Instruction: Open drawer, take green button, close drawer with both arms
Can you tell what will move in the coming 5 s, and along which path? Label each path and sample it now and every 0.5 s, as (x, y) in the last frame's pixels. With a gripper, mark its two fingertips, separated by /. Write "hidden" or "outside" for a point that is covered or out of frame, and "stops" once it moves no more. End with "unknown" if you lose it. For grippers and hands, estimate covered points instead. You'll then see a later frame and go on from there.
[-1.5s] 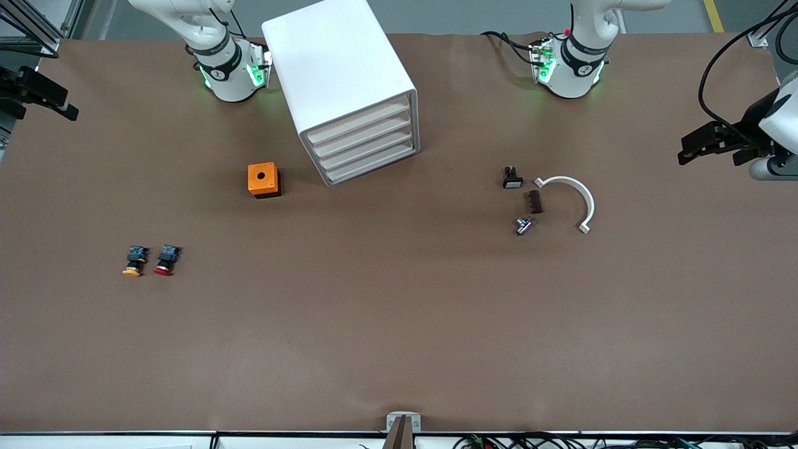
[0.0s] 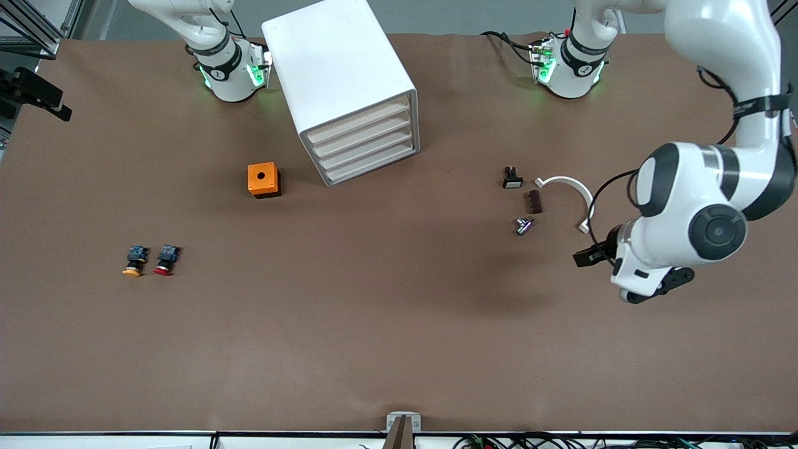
white drawer: (355, 127) (355, 127) (355, 127) (355, 127) (355, 127) (355, 127) (355, 127) (355, 127) (355, 127) (360, 135) (365, 144)
robot's left gripper: (579, 256)/(615, 239) (517, 267)/(536, 235) (469, 254)/(476, 219) (436, 216)/(437, 187) (408, 178)/(409, 154) (400, 165)/(400, 144) (395, 149)/(394, 135) (396, 133)/(395, 124) (396, 127)/(396, 126) (397, 130)/(397, 129) (408, 151)/(408, 149)

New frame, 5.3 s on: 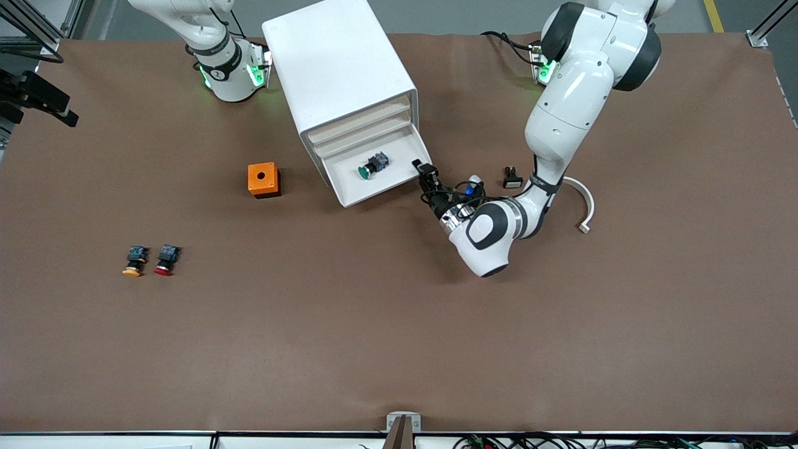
robot's left gripper: (414, 161)/(414, 159) (416, 166)/(416, 161) (418, 182)/(419, 162) (437, 216)/(449, 188) (471, 258)/(491, 229) (498, 289)/(523, 265) (502, 301)/(530, 278) (492, 298)/(521, 276) (487, 297)/(516, 275) (483, 296)/(513, 275) (481, 296)/(510, 275)
robot's right gripper: (25, 120)/(76, 123) (25, 121)/(76, 123) (40, 138)/(88, 141) (63, 170)/(107, 174) (77, 171)/(119, 182) (168, 156)/(207, 175) (258, 139)/(295, 159) (316, 140)/(351, 157) (343, 149)/(376, 167) (353, 156)/(384, 173) (355, 160)/(383, 180)

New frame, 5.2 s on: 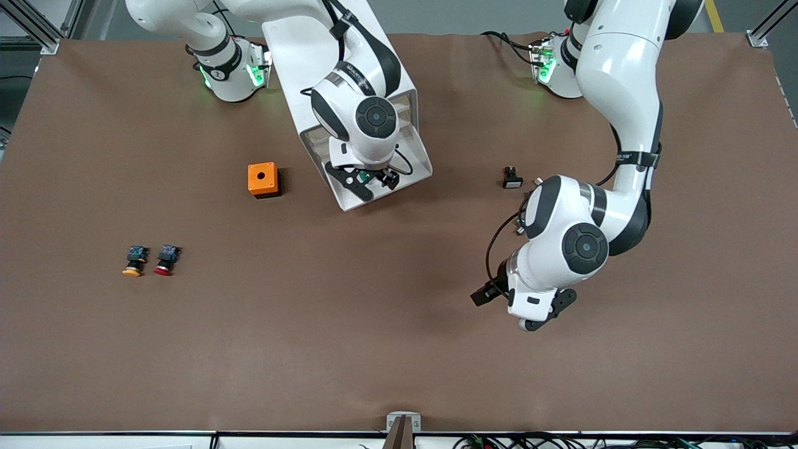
green push button: (374, 170) hidden hidden hidden hidden (370, 183) (332, 220) (275, 255) (242, 262) (224, 263) (206, 264)
robot's left gripper: (478, 295)/(507, 275) (474, 293)/(504, 273) (471, 291)/(500, 271) (469, 291)/(499, 271) (471, 292)/(501, 272) (469, 291)/(498, 271) (447, 276)/(477, 259) (425, 252)/(456, 238) (406, 235)/(436, 220) (390, 216)/(420, 203) (375, 197)/(404, 184)
robot's right gripper: (356, 161)/(383, 181) (362, 161)/(388, 182) (366, 158)/(391, 179) (369, 161)/(388, 176) (373, 164)/(384, 174) (369, 173)/(381, 184) (338, 205)/(352, 213) (272, 239)/(289, 244) (228, 250)/(244, 254) (206, 256)/(223, 260) (200, 254)/(216, 258)

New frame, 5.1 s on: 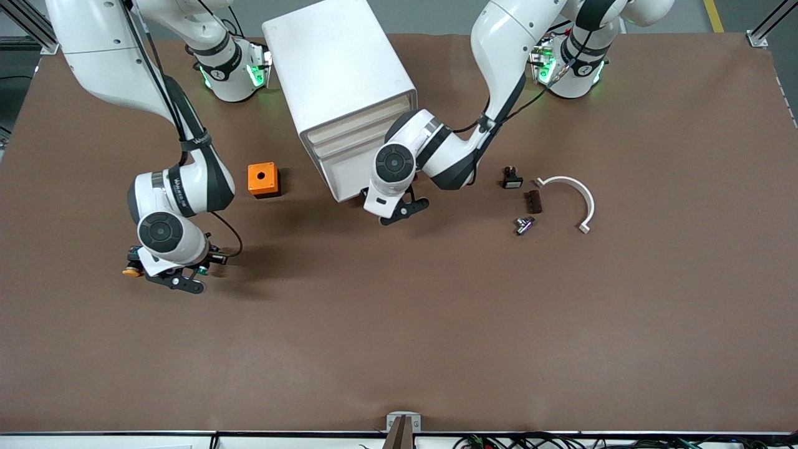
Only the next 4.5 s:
white drawer: (365, 143) (357, 129) stops
robot's left gripper: (373, 194)/(402, 181) (362, 182)/(390, 167) (353, 171)/(380, 156) (352, 173)/(379, 158) (397, 230)/(426, 211) (503, 229)/(540, 212) (621, 202)/(662, 191) (684, 183)/(730, 174) (710, 173)/(761, 165) (709, 160)/(762, 155)
robot's right gripper: (197, 254)/(213, 258) (187, 255)/(203, 259) (188, 254)/(204, 256) (188, 254)/(204, 256) (186, 254)/(202, 257) (187, 257)/(203, 260) (181, 257)/(207, 262) (171, 255)/(206, 260) (156, 235)/(195, 241) (108, 190)/(155, 195)

